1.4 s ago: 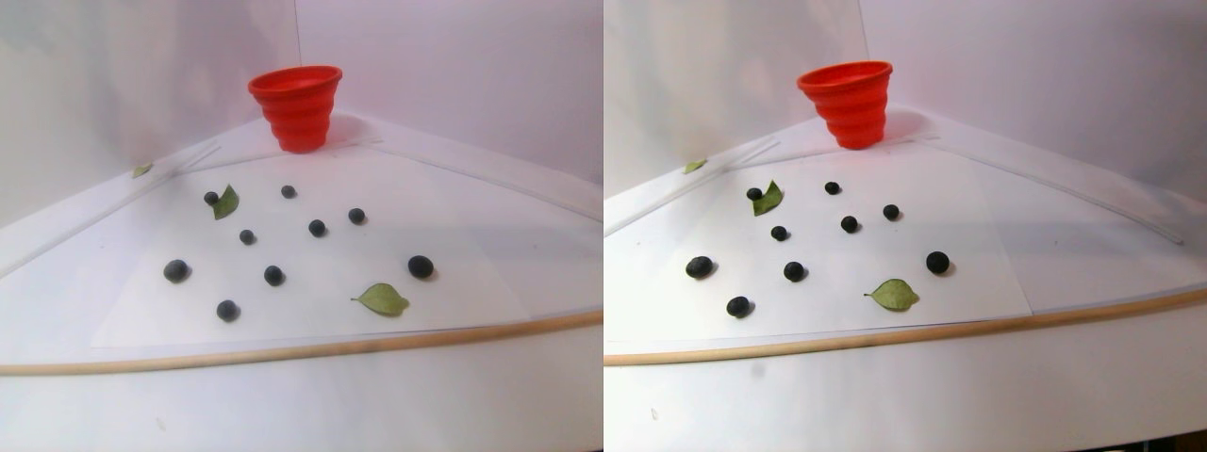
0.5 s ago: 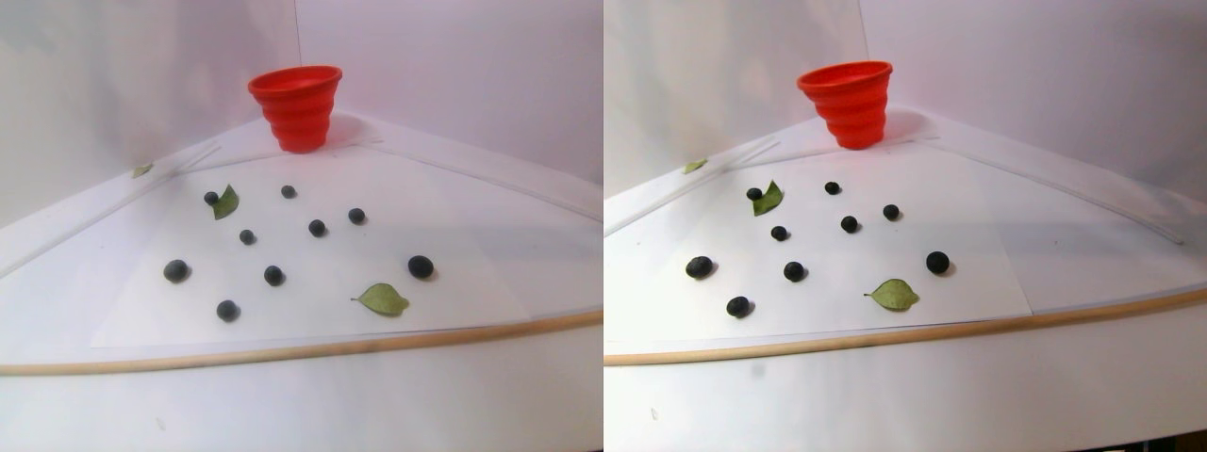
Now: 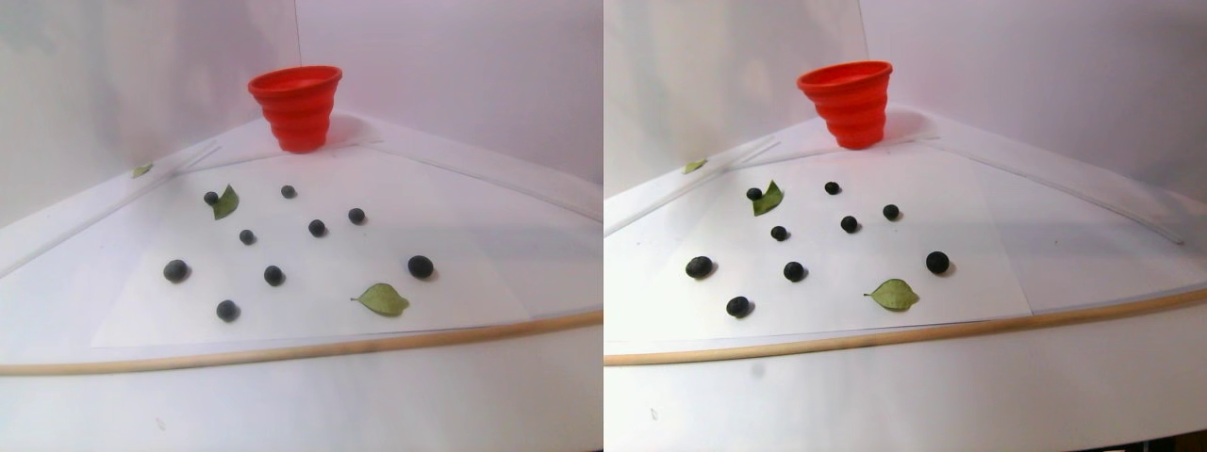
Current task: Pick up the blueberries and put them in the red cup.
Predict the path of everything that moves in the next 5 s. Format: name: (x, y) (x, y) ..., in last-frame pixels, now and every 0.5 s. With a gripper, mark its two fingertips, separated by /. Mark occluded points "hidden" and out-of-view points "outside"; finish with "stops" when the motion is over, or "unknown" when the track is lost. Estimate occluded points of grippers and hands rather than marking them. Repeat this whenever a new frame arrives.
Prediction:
black gripper with pink fingertips: outside outside outside outside outside outside outside (228, 4)/(277, 2) (245, 87)/(292, 85) (268, 147)/(311, 145) (281, 168)/(321, 164)

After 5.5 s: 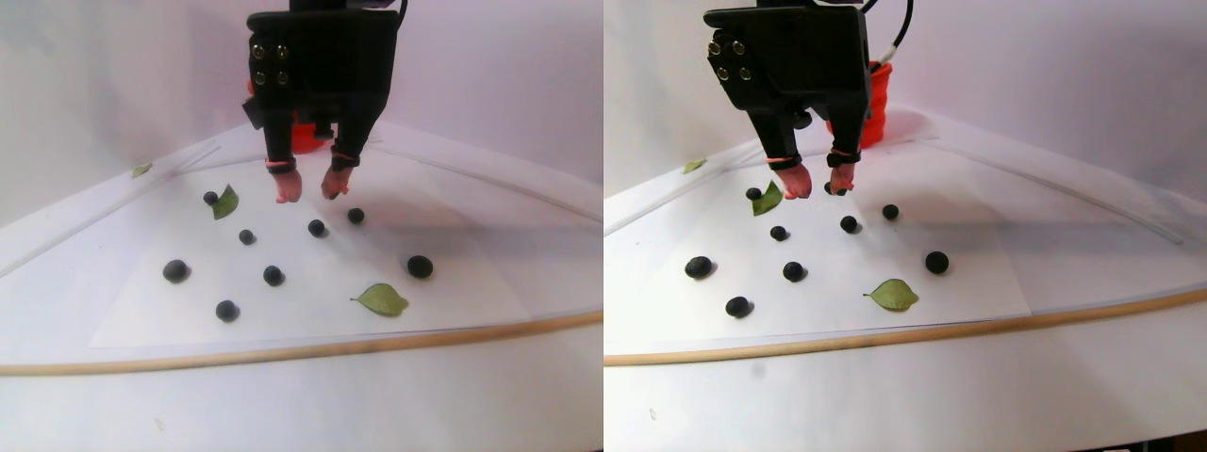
blueberry: (317, 228) (317, 228) (317, 228) (317, 228) (317, 228) (316, 228) (313, 228) (313, 229) (313, 230) (313, 221) (309, 200)
black gripper with pink fingertips: (292, 200)/(330, 196) (293, 203)/(330, 200) (294, 207)/(330, 203) (292, 220)/(328, 217) (297, 229)/(333, 222) (299, 234)/(334, 226) (297, 234)/(329, 227) (299, 237)/(327, 231) (300, 237)/(326, 232) (300, 228)/(326, 224) (295, 208)/(322, 204)

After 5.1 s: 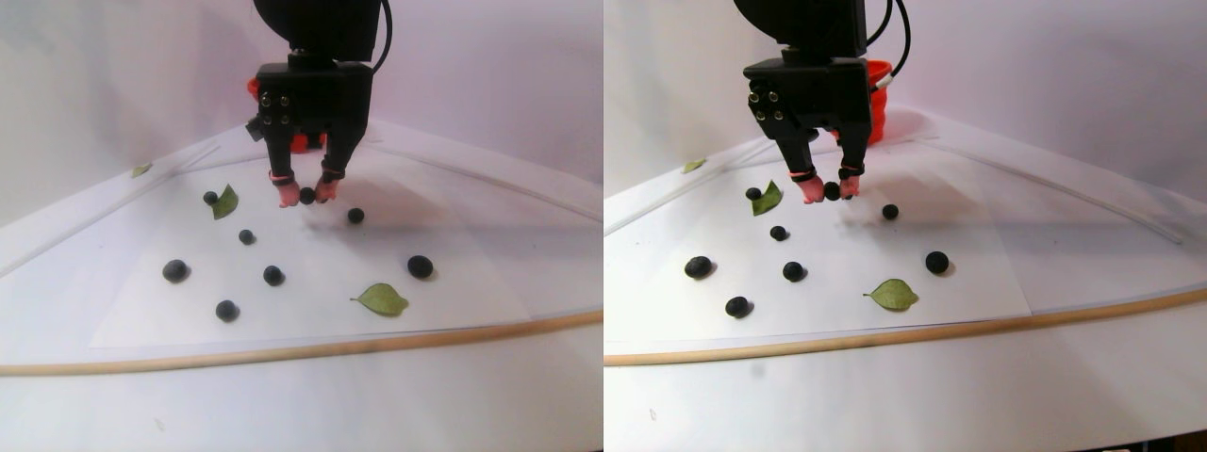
blueberry: (307, 196) (304, 168) (305, 145) (303, 121) (301, 98) (297, 77) (292, 58) hidden hidden hidden hidden
black gripper with pink fingertips: (294, 203)/(321, 200) (290, 175)/(317, 173) (292, 151)/(319, 149) (290, 127)/(316, 124) (288, 104)/(314, 100) (285, 83)/(310, 79) (281, 64)/(305, 60) (274, 72)/(302, 67) (268, 79)/(298, 73) (262, 77)/(294, 73) (260, 96)/(295, 94)

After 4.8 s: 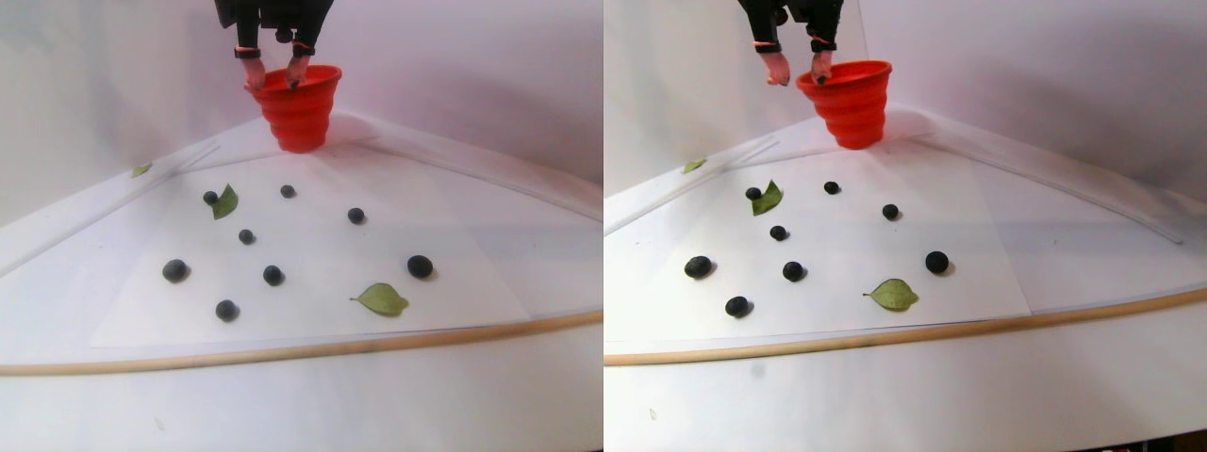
black gripper with pink fingertips: (258, 87)/(292, 85) (262, 109)/(298, 107) (264, 129)/(301, 126) (266, 149)/(303, 145) (268, 167)/(305, 162) (270, 183)/(306, 177) (270, 187)/(305, 181) (269, 188)/(303, 181) (270, 193)/(303, 186) stops

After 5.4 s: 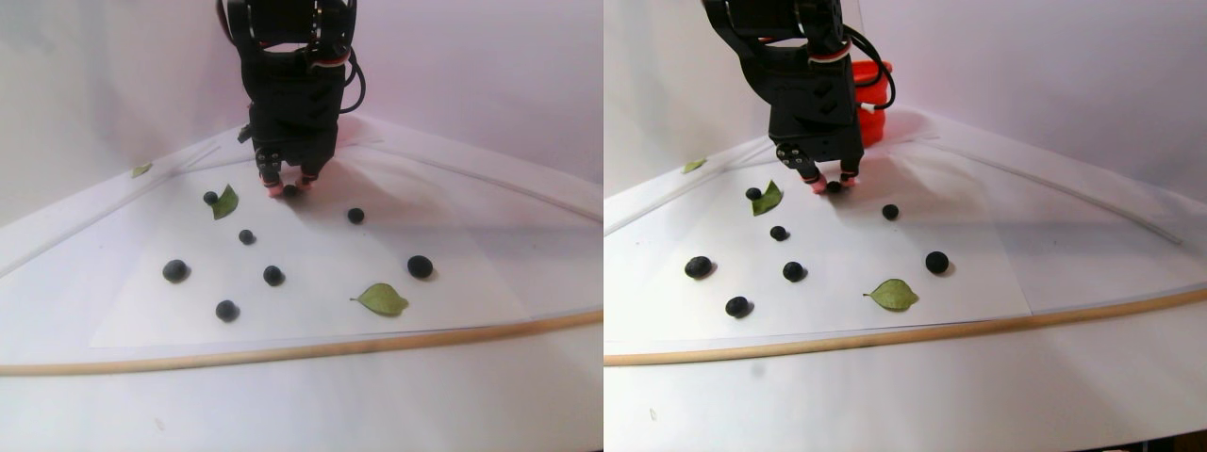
blueberry: (289, 190) (289, 190) (289, 189) (289, 188) (287, 165) (286, 142) (285, 119) (287, 91) (290, 76) (292, 75) hidden
black gripper with pink fingertips: (279, 194)/(300, 188) (278, 193)/(300, 188) (277, 193)/(301, 188) (275, 192)/(302, 188) (274, 169)/(301, 165) (273, 146)/(300, 142) (272, 122)/(300, 119) (275, 95)/(302, 91) (279, 78)/(303, 74) (282, 73)/(307, 68) (283, 74)/(310, 68)

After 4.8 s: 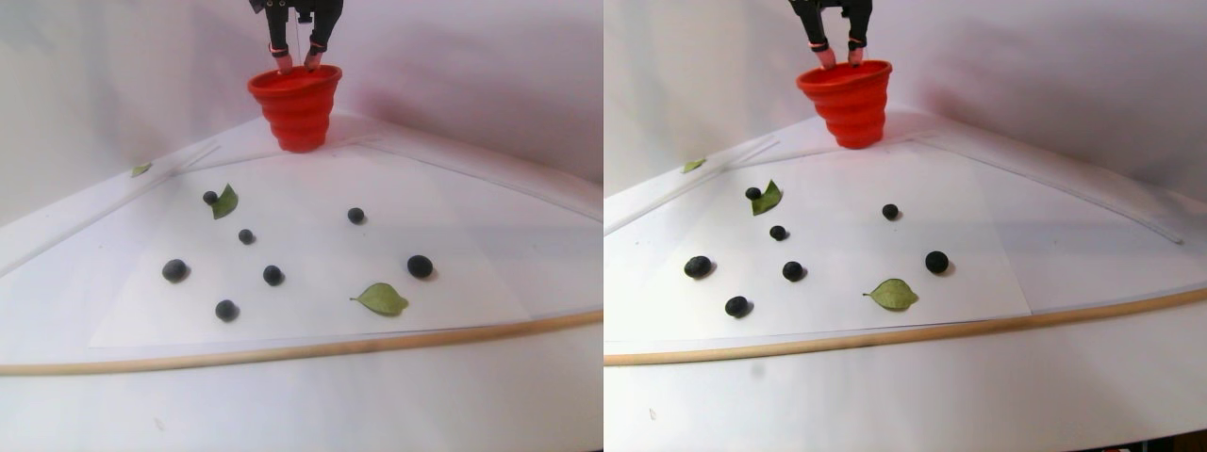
black gripper with pink fingertips: (285, 72)/(311, 66) (281, 77)/(309, 72) (260, 73)/(292, 70) (231, 86)/(267, 83) (202, 100)/(242, 97) (182, 117)/(223, 114) (176, 143)/(217, 136) (177, 168)/(215, 158) (179, 176)/(214, 166) (181, 184)/(214, 173) (183, 190)/(213, 179)

